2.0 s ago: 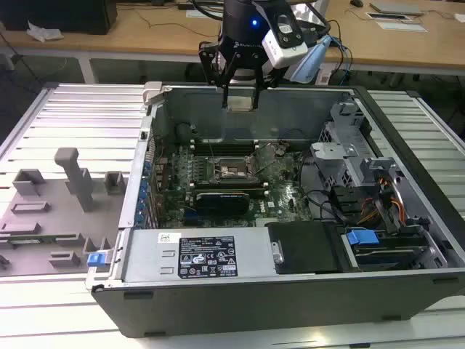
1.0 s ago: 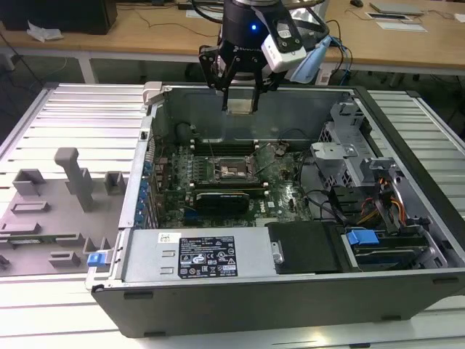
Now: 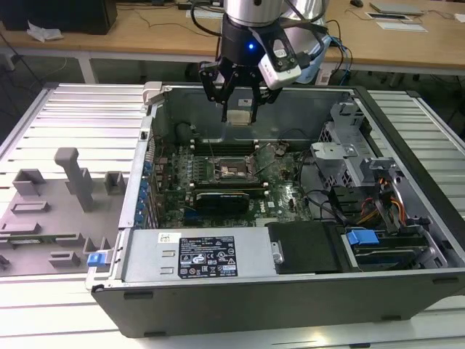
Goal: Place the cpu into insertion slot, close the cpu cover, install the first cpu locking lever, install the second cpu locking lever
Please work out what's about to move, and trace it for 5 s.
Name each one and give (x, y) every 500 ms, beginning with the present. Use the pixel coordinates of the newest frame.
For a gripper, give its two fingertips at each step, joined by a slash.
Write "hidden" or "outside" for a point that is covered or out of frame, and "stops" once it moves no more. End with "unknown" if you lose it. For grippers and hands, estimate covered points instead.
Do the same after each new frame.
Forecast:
silver CPU chip: (238, 117) (238, 123) (238, 128) (238, 131) (238, 135) (238, 138) (238, 139) (238, 140) stops
gripper: (250, 121)/(226, 121) (250, 126)/(226, 125) (249, 131)/(226, 131) (250, 134)/(226, 134) (249, 138)/(226, 137) (249, 140)/(226, 140) (250, 142)/(227, 140) (250, 143)/(228, 140) (251, 144)/(229, 139) stops

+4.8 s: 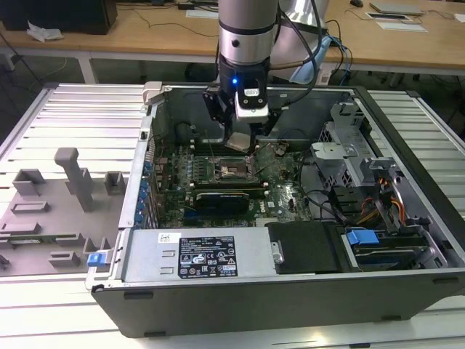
silver CPU chip: (239, 142) (239, 144) (239, 145) (239, 145) (239, 146) (239, 147) (239, 148) (240, 149) stops
gripper: (251, 146)/(230, 140) (251, 148)/(231, 140) (251, 149)/(232, 140) (251, 151)/(233, 141) (251, 153)/(235, 141) (250, 155)/(236, 142) (249, 156)/(238, 143) (249, 157)/(239, 143) (248, 159)/(240, 144) (247, 159)/(241, 144) (245, 163)/(241, 148)

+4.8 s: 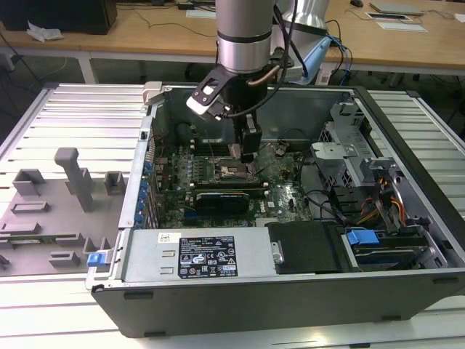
silver CPU chip: (241, 151) (239, 153) (238, 155) (237, 157) (236, 159) (236, 161) (235, 162) (234, 164) (232, 166) stops
gripper: (246, 161)/(241, 146) (245, 164)/(241, 149) (242, 165)/(239, 150) (239, 167)/(236, 152) (239, 168)/(236, 153) (239, 169)/(236, 154) (238, 171)/(235, 156) (237, 171)/(234, 156) (236, 172)/(233, 158) stops

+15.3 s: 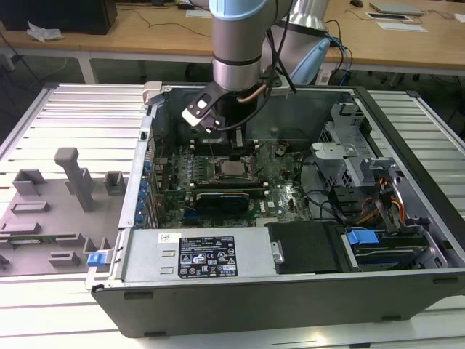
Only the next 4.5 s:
gripper: (234, 160)/(234, 160) (235, 153)/(235, 153) (236, 150)/(235, 150) (236, 150)/(235, 150) (236, 150)/(235, 150) (236, 150)/(236, 149) (239, 145)/(239, 144) (252, 145)/(252, 145) (261, 145)/(261, 145) (275, 145)/(275, 145)

